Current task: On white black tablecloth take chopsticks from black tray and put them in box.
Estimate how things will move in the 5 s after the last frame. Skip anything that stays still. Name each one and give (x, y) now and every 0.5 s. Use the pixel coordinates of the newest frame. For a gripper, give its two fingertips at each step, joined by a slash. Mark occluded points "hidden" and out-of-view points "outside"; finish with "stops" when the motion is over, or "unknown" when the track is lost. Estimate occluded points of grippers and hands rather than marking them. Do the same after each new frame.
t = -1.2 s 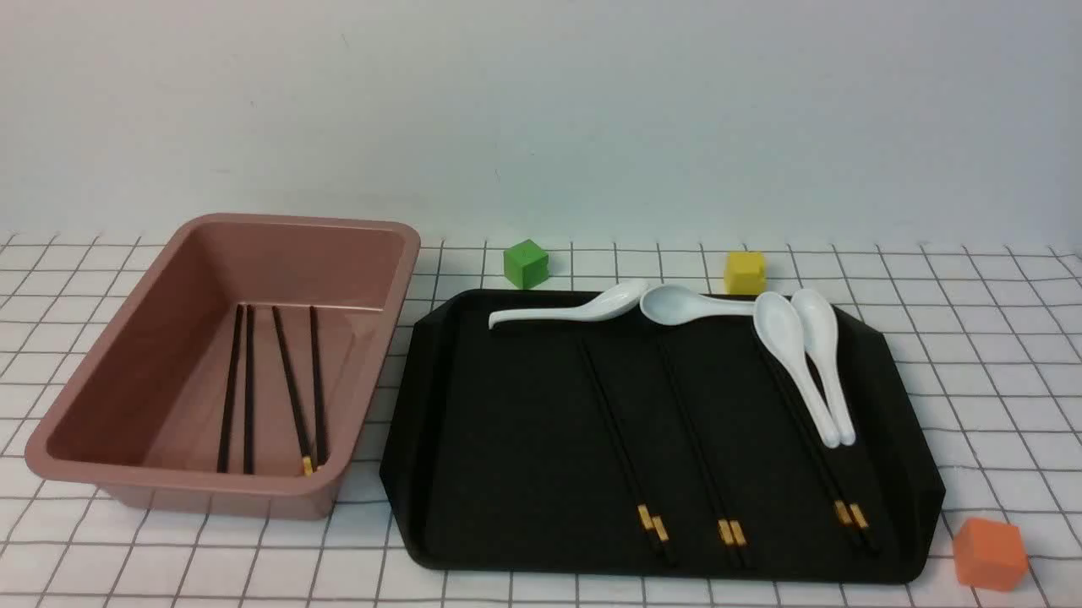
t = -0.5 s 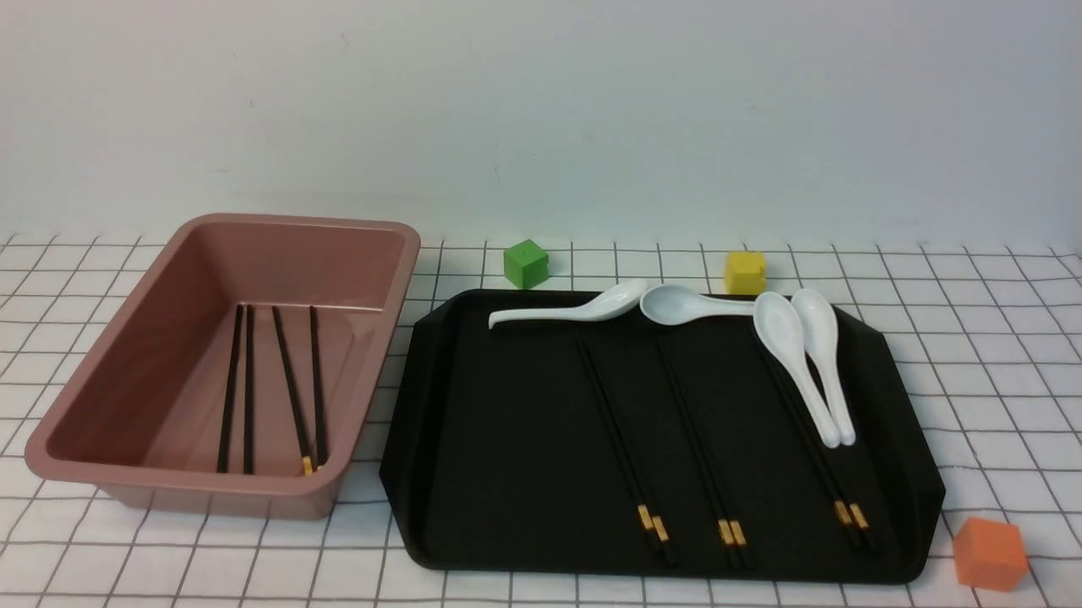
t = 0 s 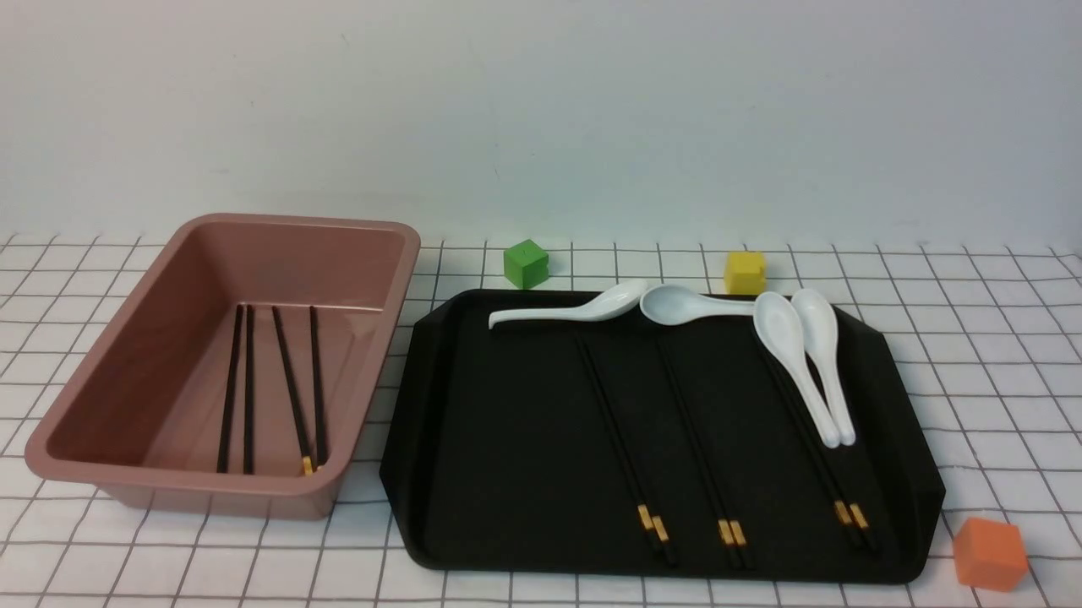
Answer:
pair of black chopsticks with gold bands: (624, 451) (624, 451) (624, 451) (624, 451) (624, 451) (624, 451) (624, 451) (617, 450) (543, 309) (366, 295) (243, 345)
robot's left gripper: outside outside outside (120, 510)/(120, 510) (376, 585)/(377, 584) (554, 483)/(609, 468) (610, 468)/(656, 455) (615, 482)/(639, 476) (570, 358)/(588, 356) (228, 344)/(249, 343) (252, 381)/(271, 380)

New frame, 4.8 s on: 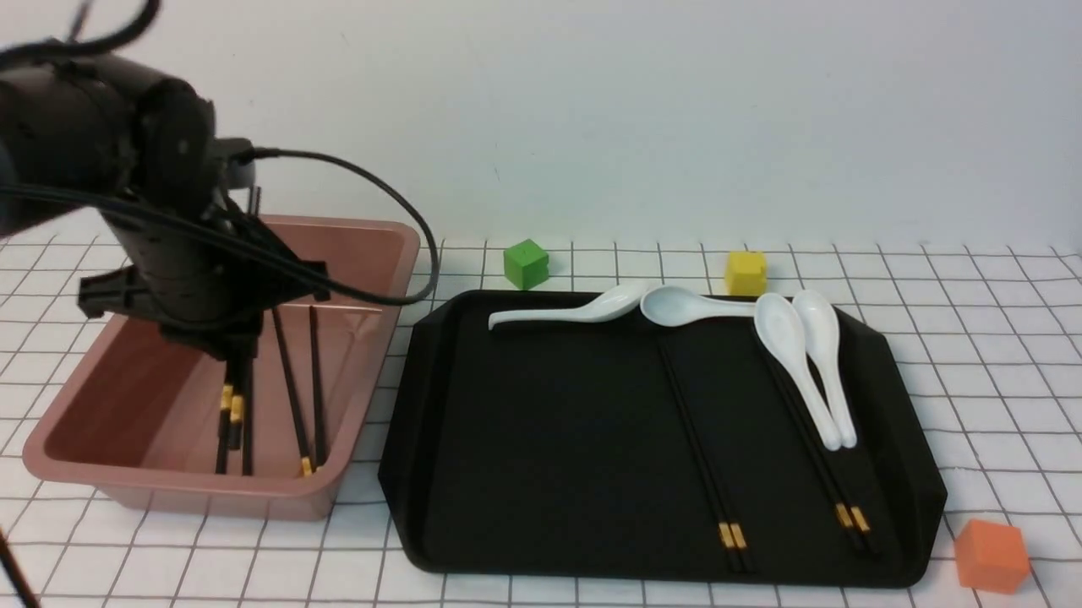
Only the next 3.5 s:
pair of black chopsticks with gold bands: (240, 323) (246, 379) (249, 402) stops
robot's left gripper: (229, 347)/(248, 346) (229, 377)/(257, 377) (108, 411)/(108, 411) outside outside outside outside outside

